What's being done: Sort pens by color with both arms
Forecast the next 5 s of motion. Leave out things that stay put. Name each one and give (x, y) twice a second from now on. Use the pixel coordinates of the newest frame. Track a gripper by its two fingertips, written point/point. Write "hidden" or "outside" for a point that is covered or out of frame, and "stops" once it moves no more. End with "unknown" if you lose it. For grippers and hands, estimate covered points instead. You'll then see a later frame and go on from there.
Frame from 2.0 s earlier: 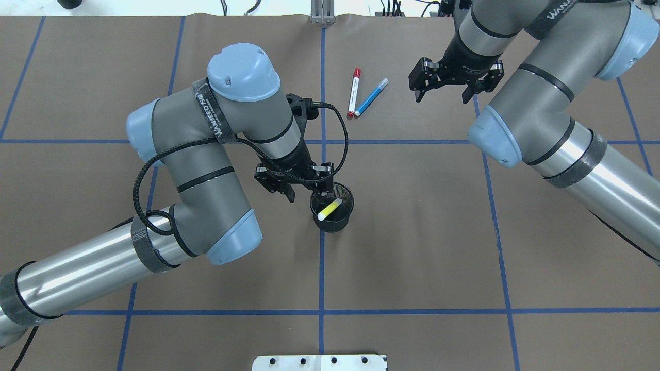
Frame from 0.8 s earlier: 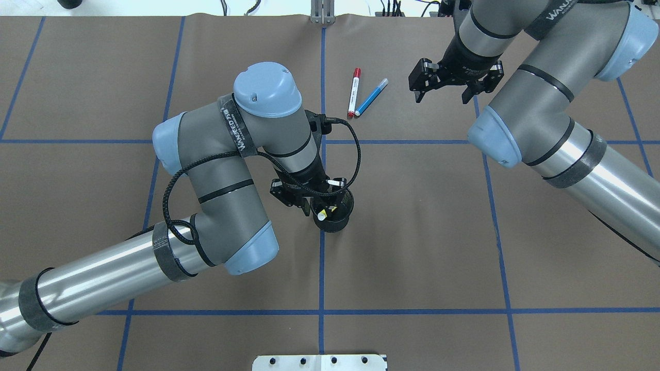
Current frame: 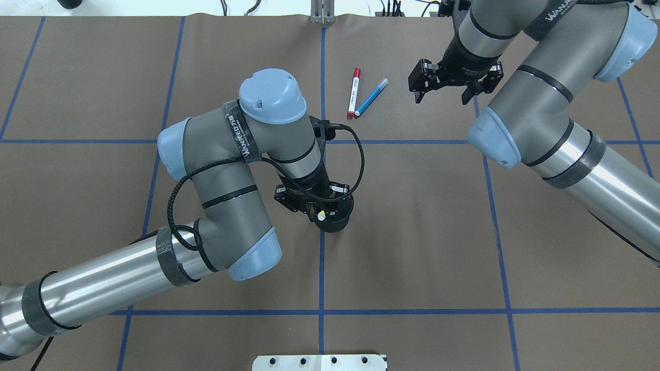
yellow highlighter pen: (329, 209) (329, 209) (329, 208) (330, 204) (313, 174) (283, 129) (249, 88) hidden (226, 52) (233, 82) (243, 98)
robot's left gripper: (314, 217)/(330, 217) (316, 217)/(331, 217) (320, 217)/(329, 217) (323, 214)/(331, 215) (307, 186)/(315, 186) (267, 136)/(275, 135) (236, 96)/(245, 94) (230, 71)/(237, 69) (217, 67)/(224, 65) (228, 97)/(234, 96) (236, 109)/(242, 109)

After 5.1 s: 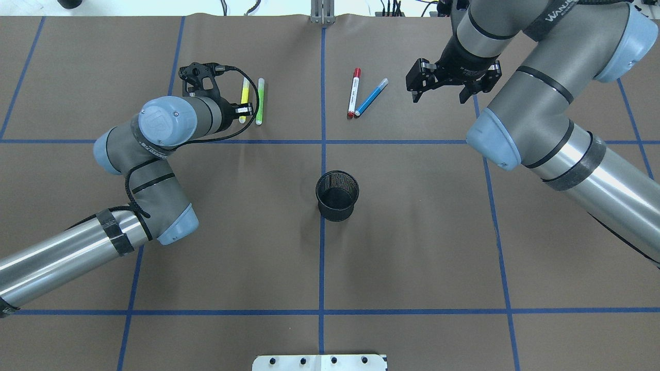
robot's left gripper: (235, 109)/(243, 109) (222, 111)/(255, 107) (207, 97)/(243, 96) (112, 53)/(155, 65) outside outside outside outside outside outside outside
robot's right gripper: (416, 99)/(459, 100) (415, 99)/(458, 99) (433, 91)/(476, 92) (509, 95)/(553, 90) (653, 117)/outside outside outside outside stops

